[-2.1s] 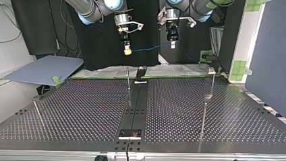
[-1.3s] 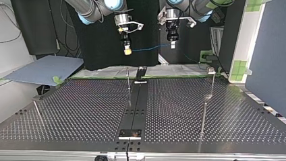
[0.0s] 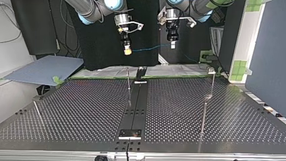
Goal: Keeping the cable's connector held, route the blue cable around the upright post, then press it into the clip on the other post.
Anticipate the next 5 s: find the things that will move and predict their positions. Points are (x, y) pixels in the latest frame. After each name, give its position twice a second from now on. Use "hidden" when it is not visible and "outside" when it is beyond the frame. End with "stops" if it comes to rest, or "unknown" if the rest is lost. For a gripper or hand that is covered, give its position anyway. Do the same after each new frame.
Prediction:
robot's right gripper: (128, 51) (128, 51) (128, 51) (128, 51) (128, 51) (128, 51) (128, 51) (128, 51) (127, 50) (127, 45) (125, 48)

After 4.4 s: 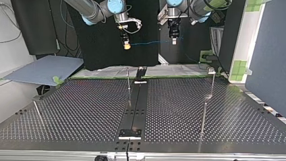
blue cable: (167, 42) (167, 48) (168, 54) (168, 60) (173, 68) (180, 74) (185, 80) (191, 88) (197, 97) (202, 105) (201, 105)
robot's left gripper: (174, 42) (172, 45) (176, 47) (178, 57) (183, 70) (195, 80) (204, 83) (214, 97) (233, 119) (240, 128) (232, 126)
robot's right gripper: (127, 45) (125, 47) (129, 57) (130, 64) (134, 71) (141, 77) (145, 84) (150, 94) (149, 109) (147, 112) (148, 109)

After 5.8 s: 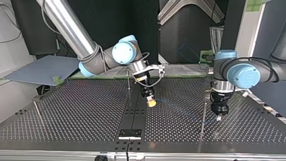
blue cable: (196, 98) (195, 96) (193, 94) (192, 93) (189, 91) (188, 91) (187, 90) (185, 89) (184, 88) stops
robot's left gripper: (218, 119) (219, 116) (215, 116) (209, 111) stops
robot's right gripper: (152, 101) (154, 90) (154, 85) (152, 81) (148, 75) (146, 67) (142, 62) (137, 59) (132, 51) (128, 47) (124, 51)

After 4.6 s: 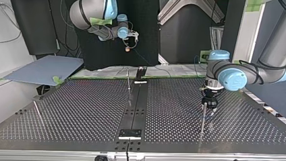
robot's left gripper: (208, 111) (208, 110) (209, 110) (210, 109) (211, 109) (211, 109) (211, 109) (212, 107) (209, 105) (207, 97) (207, 89)
robot's right gripper: (128, 48) (123, 52) (121, 54) (119, 51) (118, 54) (115, 62) (110, 61) stops

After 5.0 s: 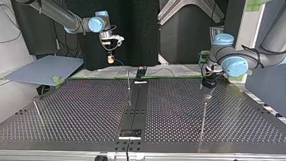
robot's left gripper: (207, 89) (206, 90) (204, 86) (208, 85) (216, 88) (234, 95) (238, 102) (226, 105) (217, 97) (210, 96) (212, 102)

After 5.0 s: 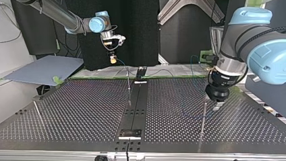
robot's left gripper: (212, 102) (213, 102) (216, 102) (217, 102) (217, 102) (210, 101) (193, 101) (174, 101) (168, 100) (177, 108) (183, 111)

